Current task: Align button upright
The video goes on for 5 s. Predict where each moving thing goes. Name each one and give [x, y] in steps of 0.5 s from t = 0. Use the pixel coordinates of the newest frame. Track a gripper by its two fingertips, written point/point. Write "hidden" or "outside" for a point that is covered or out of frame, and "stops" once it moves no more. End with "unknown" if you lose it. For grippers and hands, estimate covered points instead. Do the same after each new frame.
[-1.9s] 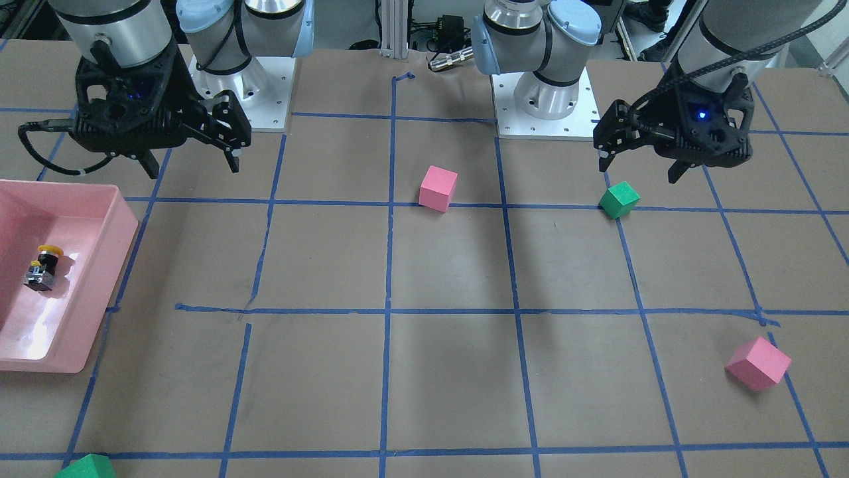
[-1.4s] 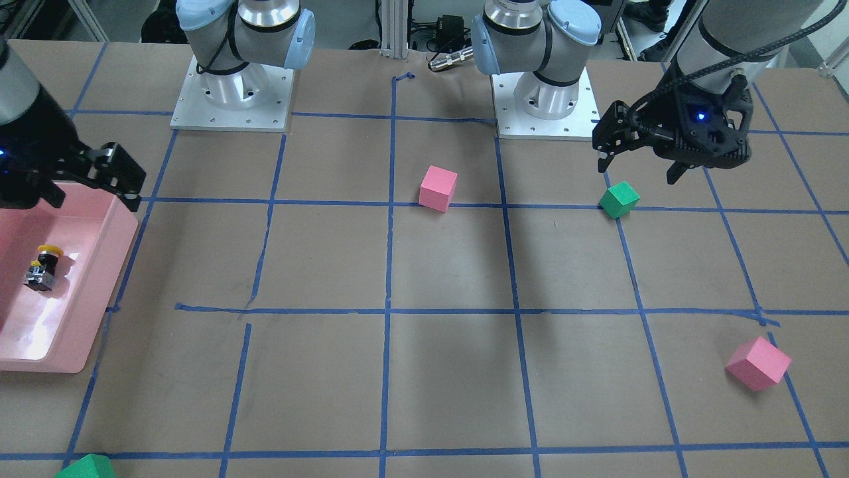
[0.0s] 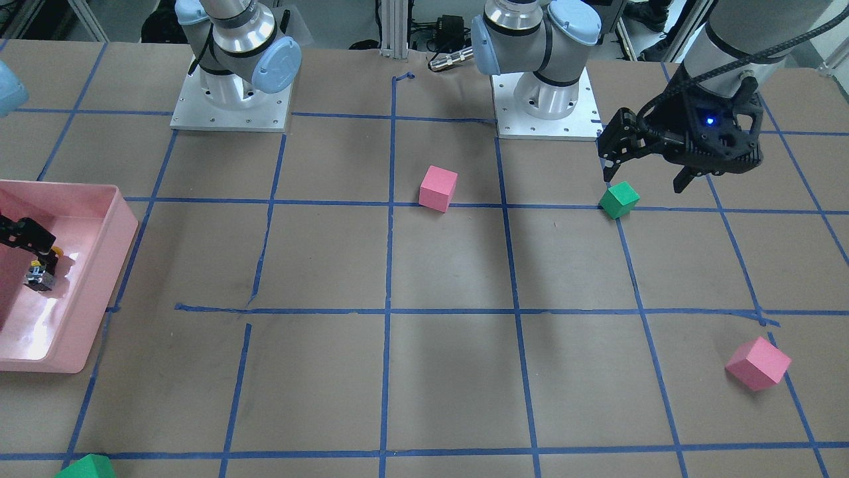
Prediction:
yellow-capped black push button: [42, 268] [42, 268] [42, 268] [42, 268] [42, 268] [42, 268] [42, 268] [48, 267] [47, 265] [23, 264] [7, 263]
robot's right gripper: [49, 259]/outside [50, 264]/outside [52, 273]/outside [61, 274]/[8, 274] [63, 276]/[10, 277] [69, 276]/[17, 277] [74, 278]/[23, 280] [75, 278]/[27, 280] [62, 280]/[44, 281] [47, 280]/[28, 281] [11, 288]/outside

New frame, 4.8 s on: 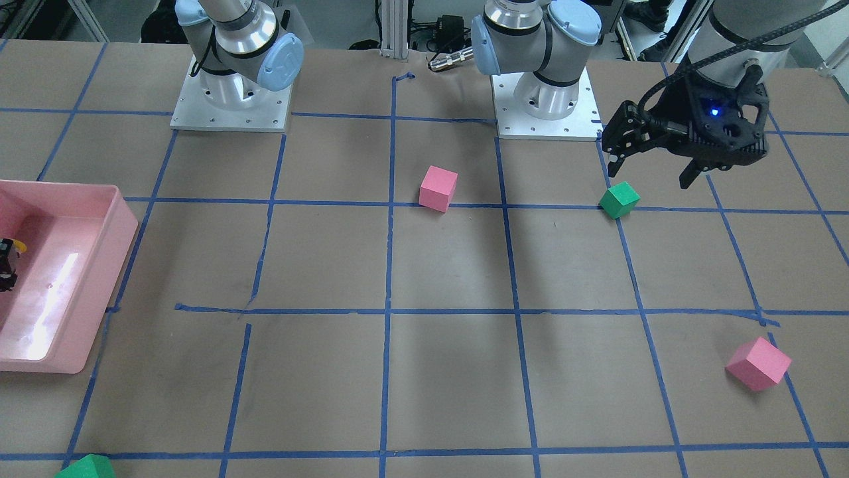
yellow-capped black push button: [7, 263] hidden hidden hidden hidden hidden hidden hidden hidden hidden [394, 299]
robot's left gripper: [678, 183]/[612, 174] [672, 184]/[608, 174] [674, 183]/[609, 173] [673, 186]/[609, 176] [675, 193]/[611, 184] [669, 202]/[607, 192] [664, 206]/[603, 195] stops
robot's right gripper: [15, 282]/outside [84, 305]/[59, 306] [282, 303]/[260, 303] [389, 315]/[370, 316] [415, 323]/[397, 325] [411, 318]/[394, 321] [406, 315]/[389, 317] [405, 311]/[389, 314] [408, 309]/[385, 312] [414, 295]/[363, 302] [321, 247]/[257, 254]

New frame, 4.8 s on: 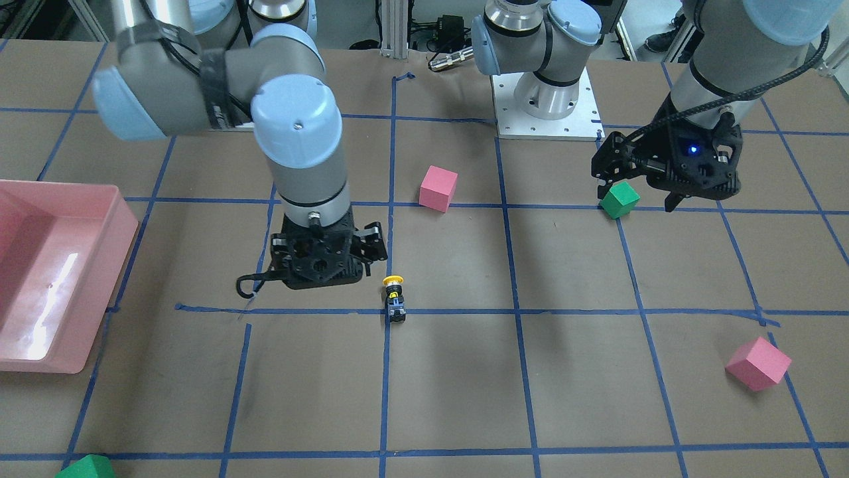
yellow-capped black push button: [394, 299] [394, 299] [394, 299] [394, 299] [394, 299] [394, 299] [394, 299] [394, 299] [388, 294] [378, 286] [375, 285]
robot's left gripper: [663, 206]/[602, 196] [659, 208]/[598, 196] [610, 235]/[554, 224] [524, 262]/[470, 254] [468, 287]/[416, 278] [440, 299]/[392, 291] [424, 302]/[379, 294] [416, 293]/[382, 289] [399, 287]/[380, 287] [379, 271]/[360, 276] [362, 263]/[348, 277]
robot's right gripper: [362, 268]/[303, 275] [253, 218]/[181, 223] [225, 210]/[150, 212] [216, 208]/[141, 209] [220, 208]/[147, 209] stops

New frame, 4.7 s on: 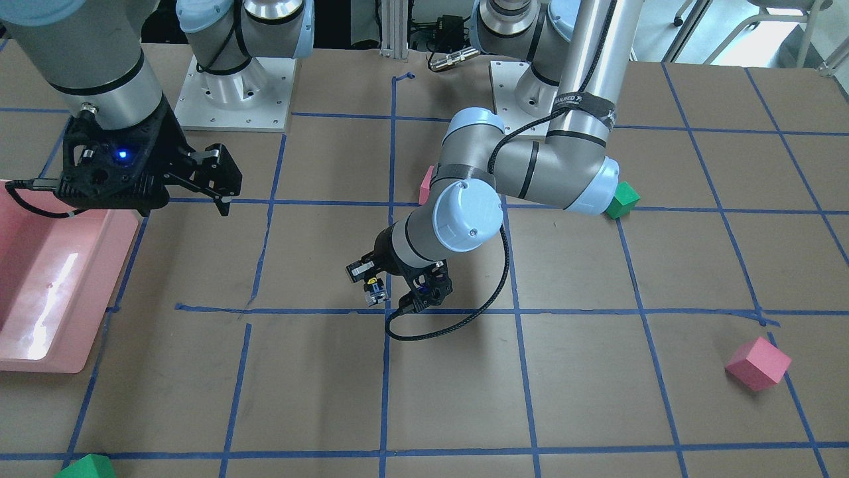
yellow-capped black push button: [374, 283] [376, 287] [378, 291] [382, 295] [385, 297] stops
robot's left gripper: [371, 266]/[354, 275] [360, 265]/[347, 280] [366, 273]/[359, 291] [374, 282]/[369, 301] [377, 281]/[373, 300] [377, 277]/[373, 296] [378, 275]/[373, 296] [386, 266]/[377, 302] [401, 269]/[392, 312] [493, 297]/[470, 338] [644, 285]/[589, 301]

